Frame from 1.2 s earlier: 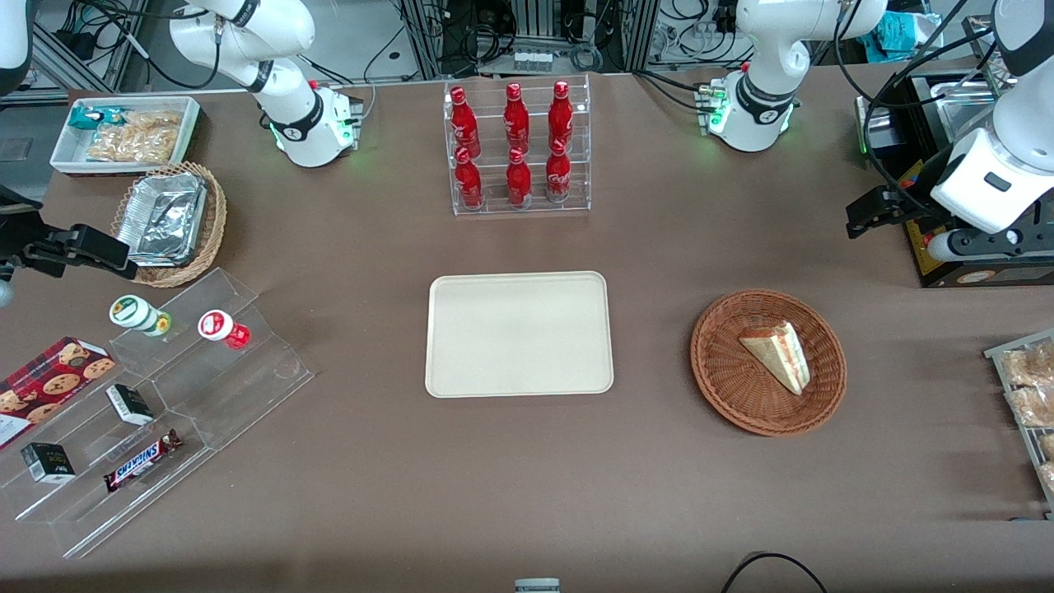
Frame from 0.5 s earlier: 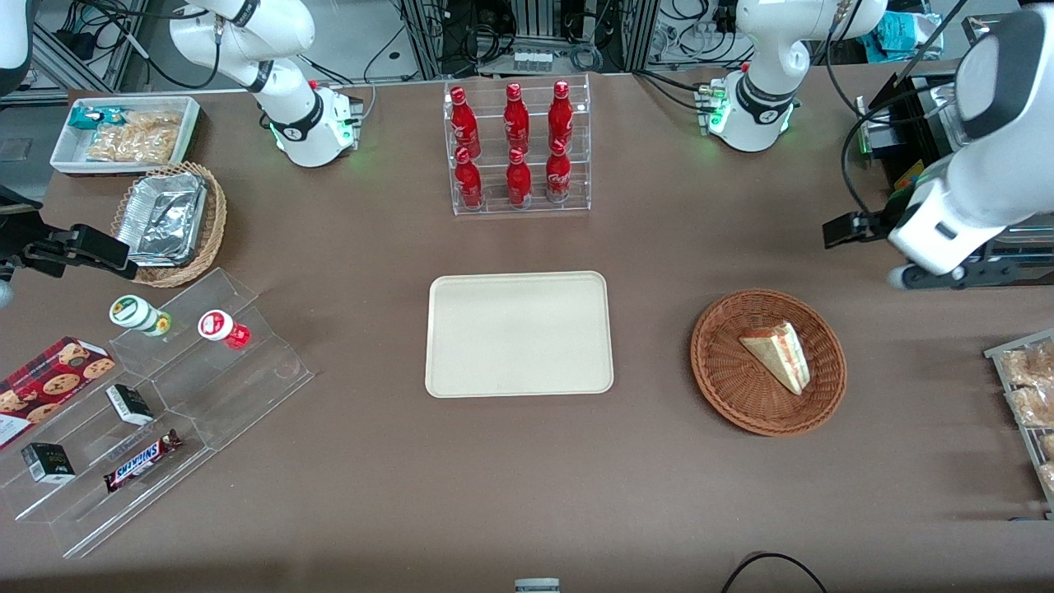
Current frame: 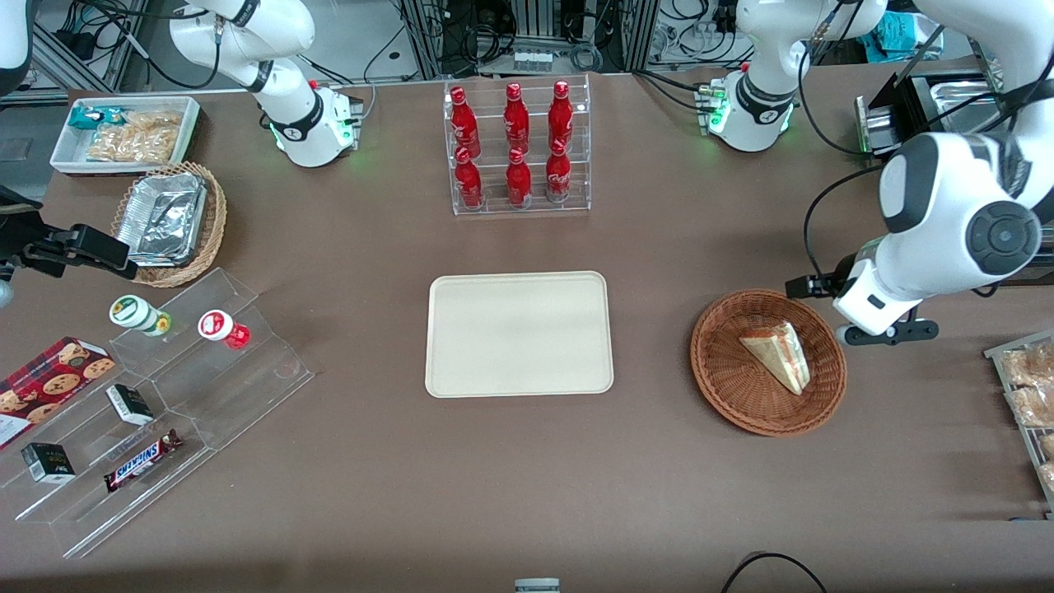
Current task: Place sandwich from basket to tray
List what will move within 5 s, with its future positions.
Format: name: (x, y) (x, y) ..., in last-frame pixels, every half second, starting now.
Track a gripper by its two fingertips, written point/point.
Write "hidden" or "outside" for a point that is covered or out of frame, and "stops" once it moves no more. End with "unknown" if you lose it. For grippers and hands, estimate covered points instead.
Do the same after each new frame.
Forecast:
triangular sandwich: (779, 352) (779, 352) (779, 352) (782, 355) (731, 350) (672, 344) (623, 340) (574, 337) (525, 333) stops
gripper: (793, 293)/(845, 288) (784, 342)/(820, 314) (775, 358)/(799, 323) (770, 355)/(784, 331) (779, 344)/(786, 332) (663, 321)/(673, 316) (562, 317)/(569, 315) (526, 316)/(533, 315) (518, 316)/(537, 313) (518, 309)/(564, 301) (602, 312)/(650, 295)

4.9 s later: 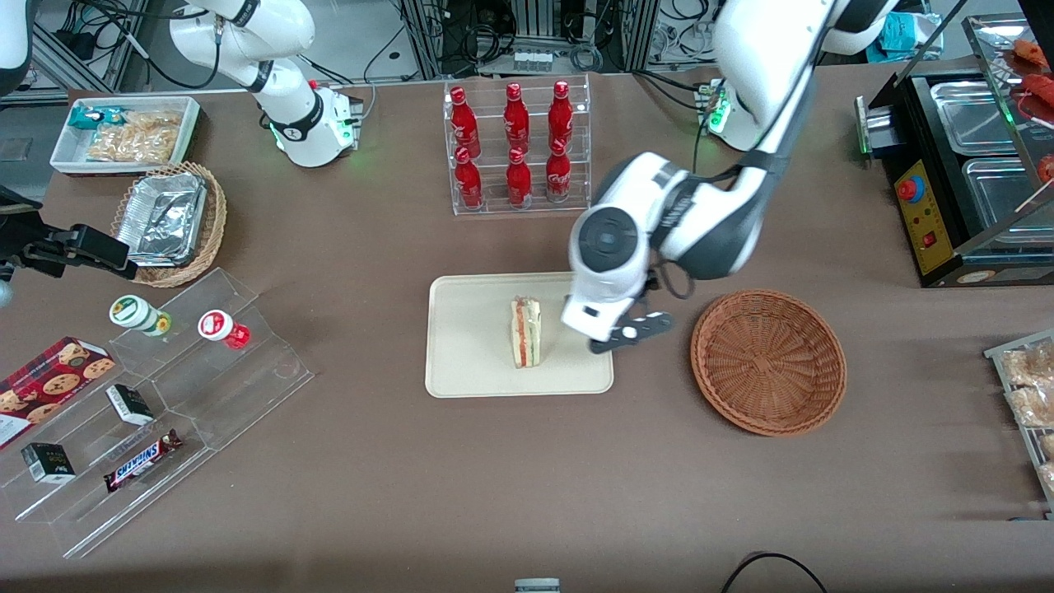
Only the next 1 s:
gripper: (587, 311)/(634, 294) (690, 296)/(742, 283) (778, 257)/(835, 250)

